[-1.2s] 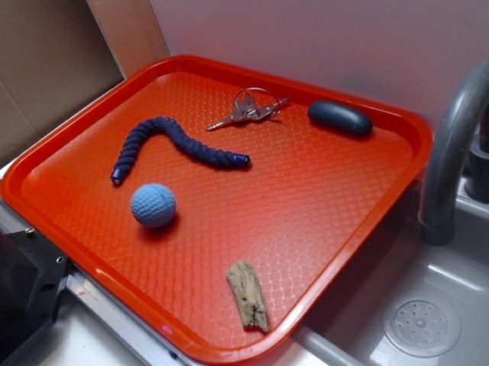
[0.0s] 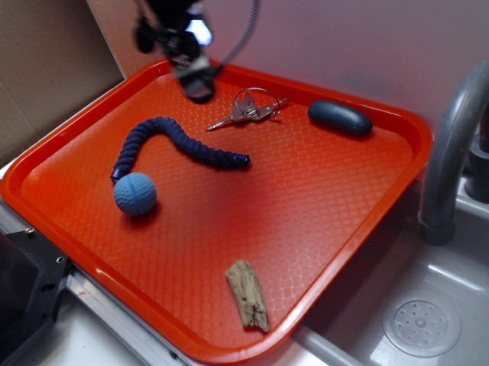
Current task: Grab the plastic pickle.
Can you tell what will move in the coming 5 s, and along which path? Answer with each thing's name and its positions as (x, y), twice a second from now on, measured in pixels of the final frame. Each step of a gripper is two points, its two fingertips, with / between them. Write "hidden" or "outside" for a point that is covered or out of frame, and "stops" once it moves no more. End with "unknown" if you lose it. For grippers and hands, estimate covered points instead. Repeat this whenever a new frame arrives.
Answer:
dark green plastic pickle: (340, 118) (341, 117) (341, 117) (341, 117) (341, 117) (341, 117) (346, 118) (349, 118) (349, 117) (351, 117) (351, 123)
light blue dimpled ball: (135, 194) (135, 194) (136, 193) (137, 193) (137, 193) (137, 193) (152, 176) (153, 178) (117, 205) (83, 220) (81, 219)
robot's right gripper: (220, 39)/(225, 81) (308, 57)/(302, 99) (332, 75)/(323, 117) (332, 76)/(323, 118) (322, 90)/(317, 134) (334, 85)/(333, 128) (356, 101)/(362, 140) (334, 134)/(330, 175) (328, 118)/(324, 166) (349, 93)/(357, 140) (366, 90)/(382, 138)

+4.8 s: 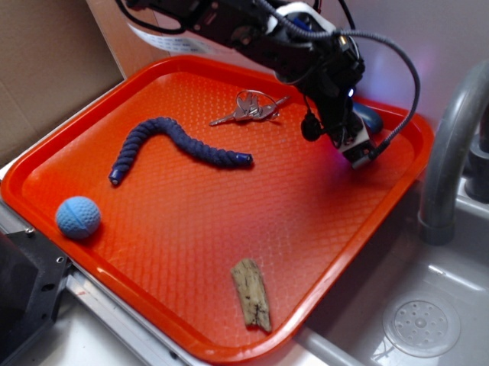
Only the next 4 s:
dark green plastic pickle: (352, 117) (350, 132) (316, 169) (313, 170) (311, 171) (308, 172) (303, 178) (274, 163) (186, 58)
robot's right gripper: (361, 89)/(379, 135) (368, 103)/(374, 146) (341, 122)/(333, 157) (344, 133)/(351, 174) (304, 135)/(321, 168) (308, 111)/(294, 150) (344, 171)/(339, 212) (315, 169)/(308, 196) (224, 38)/(230, 54)

